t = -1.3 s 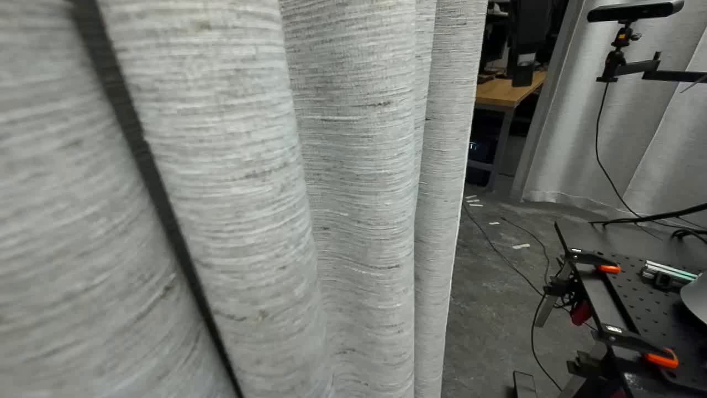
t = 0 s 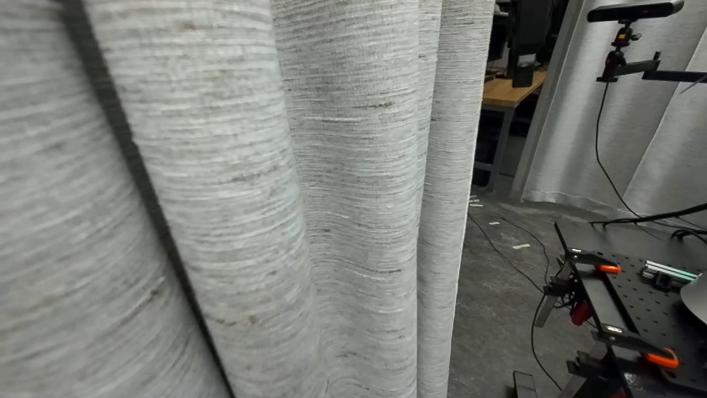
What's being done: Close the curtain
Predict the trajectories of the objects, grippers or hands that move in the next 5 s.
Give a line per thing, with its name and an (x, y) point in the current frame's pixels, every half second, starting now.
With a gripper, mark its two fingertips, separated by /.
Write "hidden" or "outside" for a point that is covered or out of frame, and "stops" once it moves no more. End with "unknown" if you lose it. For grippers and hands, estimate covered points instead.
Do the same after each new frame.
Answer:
black robot gripper: (521, 86)/(525, 78) (521, 87)/(524, 80) (520, 89)/(523, 81) (515, 90)/(519, 82) (506, 87)/(510, 80) (489, 74)/(493, 68) (469, 58)/(474, 53) (456, 44)/(461, 39) (446, 34)/(452, 29) (439, 26)/(445, 20) (435, 22)/(440, 16)

